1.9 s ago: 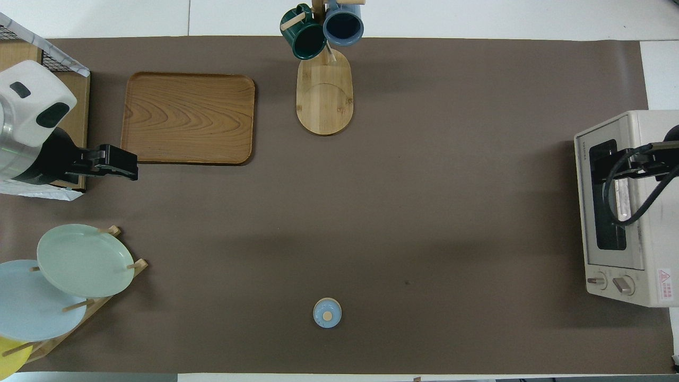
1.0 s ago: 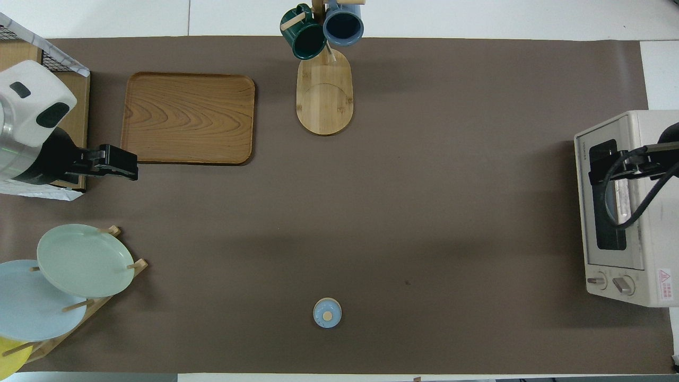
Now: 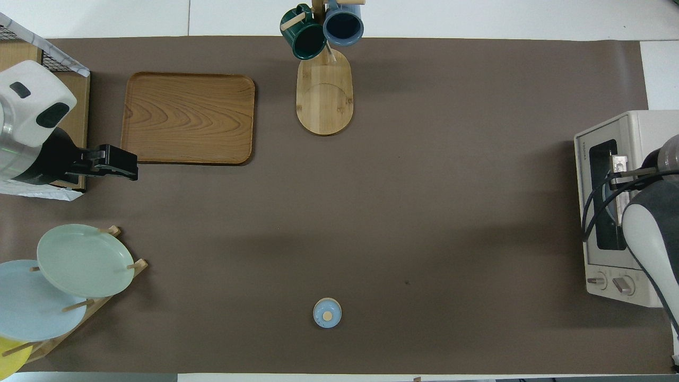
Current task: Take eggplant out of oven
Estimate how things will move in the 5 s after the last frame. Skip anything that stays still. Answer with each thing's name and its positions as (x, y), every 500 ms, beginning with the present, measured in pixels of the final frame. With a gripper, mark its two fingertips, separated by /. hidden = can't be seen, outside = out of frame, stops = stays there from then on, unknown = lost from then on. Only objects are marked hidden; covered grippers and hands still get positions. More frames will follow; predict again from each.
toaster oven door: (609, 194) (609, 194) (601, 194) (579, 195) (556, 198) (550, 199) stops
robot's right gripper: (628, 186)/(627, 186) (628, 194)/(628, 194) (614, 191)/(613, 191) (560, 192)/(560, 192) (517, 194)/(517, 194) (507, 196)/(506, 196) (494, 189)/(483, 190) (539, 194)/(521, 194) (570, 193)/(552, 195) (564, 192)/(547, 194) (563, 193)/(562, 194)

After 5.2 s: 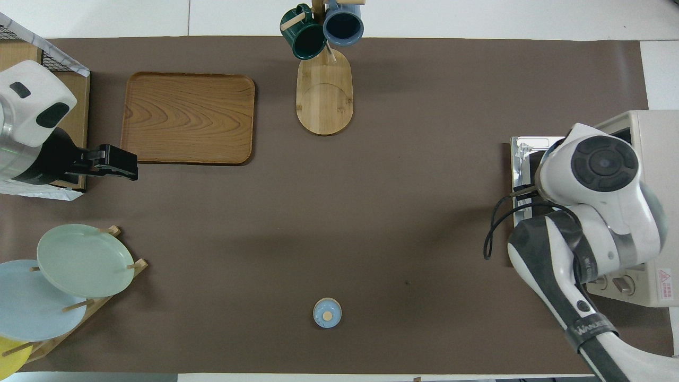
toaster oven door: (550, 199) (550, 199) (550, 199) (550, 199) (550, 199) (550, 199) (550, 199) (550, 199) (576, 197) (602, 195) (609, 194)
light blue plate: hidden (508, 178) (385, 207) (351, 211) stops
robot's left gripper: (128, 171)/(71, 175) (128, 171)/(71, 175) (128, 171)/(71, 175) (128, 171)/(71, 175) (128, 171)/(71, 175) (128, 171)/(71, 175) (128, 171)/(71, 175) (147, 174)/(91, 176) (258, 185)/(209, 193) (333, 187)/(290, 195) (363, 188)/(325, 197)
robot's right gripper: (543, 189)/(542, 189) (423, 192)/(422, 192) (326, 214)/(325, 214) (314, 210)/(309, 210) (343, 194)/(331, 194) (419, 185)/(419, 185) (479, 182)/(478, 182) (500, 188)/(500, 188) (514, 187)/(514, 187) (591, 178)/(591, 179) (620, 196)/(619, 196)

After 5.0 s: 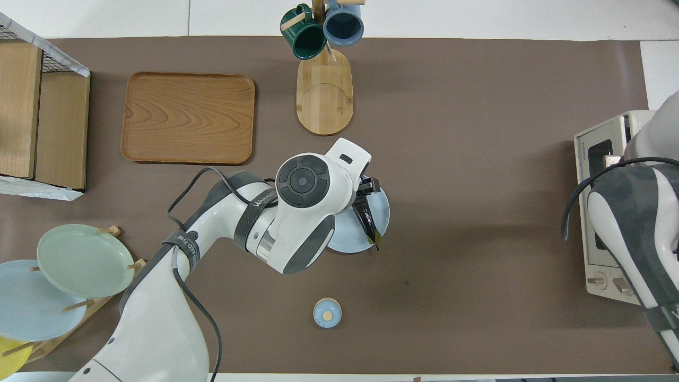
dark purple eggplant: (362, 208) (362, 208) (362, 208) (361, 208) (342, 196) (252, 149) (186, 125) (176, 114) (181, 115) stops
robot's left gripper: (362, 188)/(324, 197) (370, 189)/(335, 198) (368, 193)/(339, 200) (361, 195)/(345, 199) (342, 182)/(327, 186) (256, 134)/(239, 139) (183, 108)/(167, 110) (178, 102)/(163, 102) (180, 97)/(142, 98) (136, 106)/(89, 108) (88, 148)/(28, 152)
robot's right gripper: (619, 195)/(618, 195) (623, 188)/(612, 190) (634, 167)/(580, 175) (627, 167)/(572, 176) (641, 172)/(584, 178) (653, 173)/(595, 178) (646, 173)/(589, 178) stops

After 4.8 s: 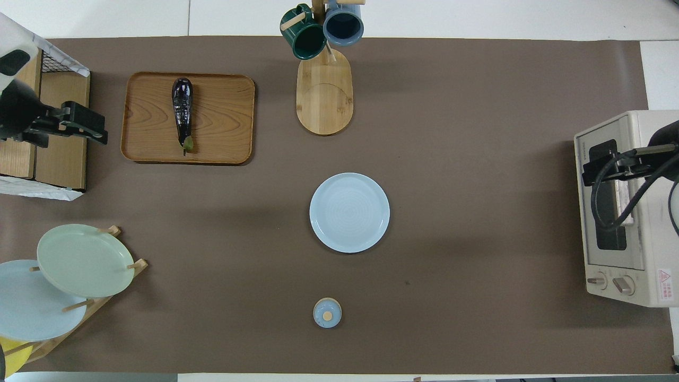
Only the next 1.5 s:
robot's left gripper: (99, 133)/(42, 136) (96, 171)/(36, 178) (109, 169)/(50, 175) (113, 168)/(56, 175)

